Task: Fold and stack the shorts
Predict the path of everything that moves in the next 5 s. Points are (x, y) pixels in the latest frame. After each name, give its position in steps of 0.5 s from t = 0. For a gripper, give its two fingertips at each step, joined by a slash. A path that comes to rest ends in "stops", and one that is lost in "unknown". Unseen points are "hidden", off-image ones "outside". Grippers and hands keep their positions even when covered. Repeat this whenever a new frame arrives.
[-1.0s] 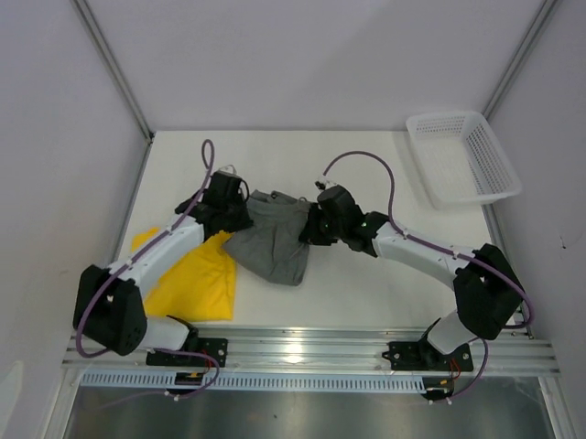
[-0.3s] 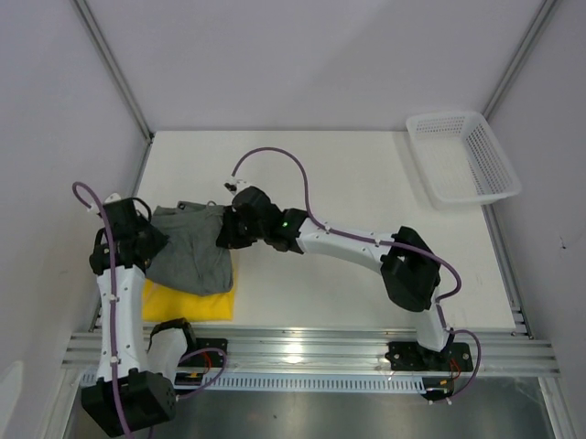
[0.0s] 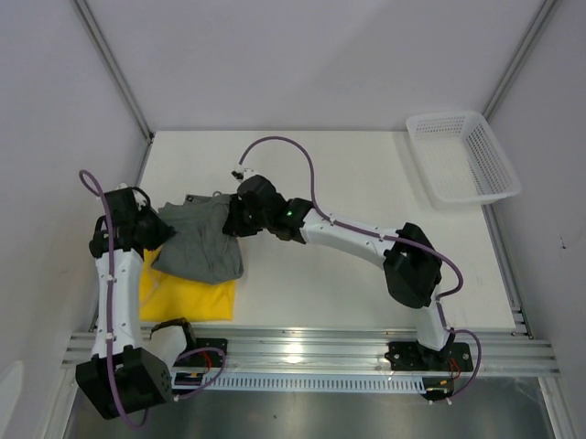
grey shorts: (199, 240) (181, 220) (179, 254) (180, 277) (183, 277) (183, 277) (183, 277) (181, 270) stops
robot's left gripper: (171, 232)/(171, 232) (149, 214)/(149, 214) (143, 257)/(143, 257) (123, 276)/(147, 249) (131, 260)/(154, 234) (125, 229)/(150, 204) (114, 212)/(141, 186) (114, 213)/(141, 187) (123, 212)/(150, 189) (191, 216)/(219, 202) (220, 245)/(248, 241)
robot's right gripper: (225, 230)/(227, 229) (207, 212)/(209, 212) (207, 264)/(208, 264) (208, 272)/(210, 272) (219, 277)/(240, 274) (209, 255)/(226, 252) (164, 260)/(172, 260) (163, 256)/(173, 258) (182, 245)/(198, 240) (287, 209)/(312, 203) (357, 231)/(385, 229)

